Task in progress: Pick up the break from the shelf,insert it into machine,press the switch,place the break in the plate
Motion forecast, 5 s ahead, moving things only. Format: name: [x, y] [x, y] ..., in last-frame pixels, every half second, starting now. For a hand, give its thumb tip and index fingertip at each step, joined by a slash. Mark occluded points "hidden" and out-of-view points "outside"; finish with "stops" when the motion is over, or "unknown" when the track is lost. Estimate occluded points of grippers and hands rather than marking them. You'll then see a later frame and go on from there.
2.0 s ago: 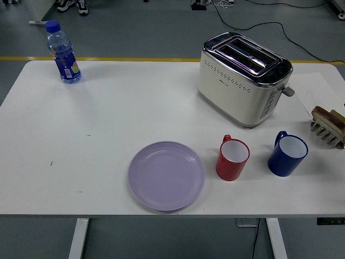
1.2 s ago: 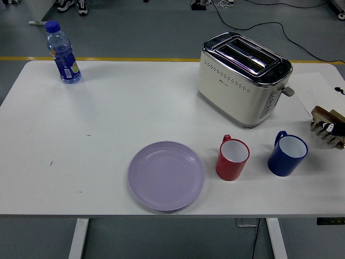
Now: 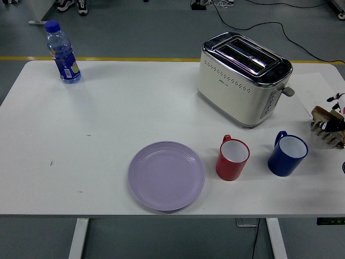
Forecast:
slice of bread: [326, 125] [326, 125] [327, 123] [330, 119] [342, 103] [344, 70] [344, 47] [323, 24] [294, 22] [266, 25] [251, 31]
five-fingered robot hand: [319, 124]/[327, 100] [321, 122]/[323, 108] [326, 118]/[328, 106] [333, 109]/[335, 98] outside outside outside [330, 4]/[334, 0] [298, 2]/[304, 0] [268, 5]/[274, 0] [253, 12]/[258, 3]

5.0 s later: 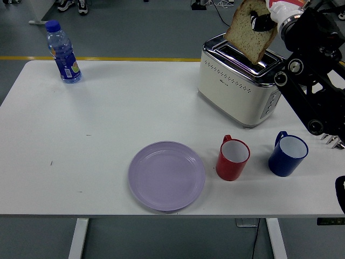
slice of bread: [251, 31] [250, 38] [249, 42] [246, 50] [241, 62] stops
five-fingered robot hand: [253, 12]/[258, 3] [252, 22]/[256, 9] [251, 26]/[253, 14] [245, 36]/[247, 21] [234, 37]/[241, 4] [245, 29]/[256, 0] [296, 12]/[309, 5] [310, 47]/[304, 30] [306, 74]/[299, 65] [303, 90]/[294, 85] [300, 94]/[292, 90]

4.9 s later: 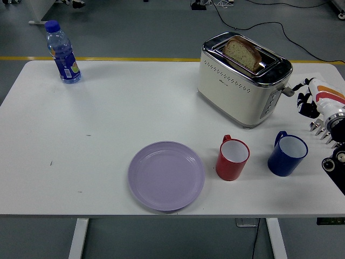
slice of bread: [239, 60] [239, 60] [239, 63] [239, 69] [238, 71] [239, 73] [237, 63] [234, 60] stops
gray toaster lever: [288, 92] [288, 92] [286, 95] [283, 102] [281, 104] [281, 107] [285, 97] [288, 92] stops
five-fingered robot hand: [301, 94]/[292, 90] [298, 96]/[289, 92] [295, 99]/[288, 95] [292, 105]/[284, 101] [289, 108]/[282, 104] [288, 110]/[281, 106] [293, 113]/[286, 109] [299, 111]/[293, 108] [302, 105]/[296, 101] [317, 80]/[310, 76] [295, 57]/[299, 38]

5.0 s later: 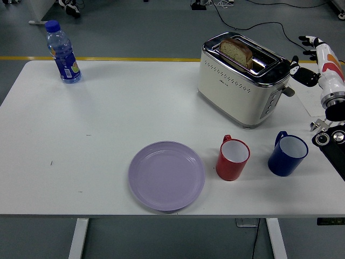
slice of bread: [234, 60] [234, 60] [234, 60] [234, 60] [234, 60] [236, 59] [238, 58] [237, 55] [241, 42] [252, 18] [249, 8]
five-fingered robot hand: [295, 57]/[299, 38] [260, 36]/[270, 11] [235, 43]/[242, 17] [226, 48]/[234, 26] [222, 51]/[229, 30] [231, 53]/[236, 36] [236, 53]/[240, 37] [235, 47]/[238, 33] [240, 30]/[243, 18] [255, 5]/[258, 2] [256, 0]/[260, 0]

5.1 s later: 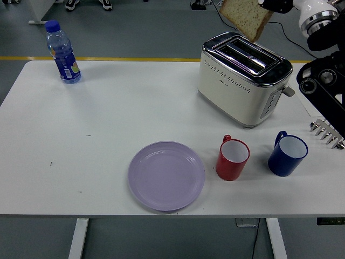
slice of bread: [248, 8] [214, 54] [181, 116] [167, 152] [162, 170] [162, 174] [158, 173] [154, 167] [157, 167] stops
purple plate: [167, 176] [167, 176] [167, 176] [167, 176] [166, 177] [163, 178] [160, 180] stops
five-fingered robot hand: [256, 0]/[260, 0] [220, 36]/[229, 23] [186, 99]/[194, 85] [172, 134]/[181, 122] [167, 152]/[176, 141] [166, 157]/[173, 146] [162, 158]/[166, 144] [159, 155]/[162, 135] [160, 140]/[156, 115] [174, 93]/[167, 64] [241, 8]/[218, 9]

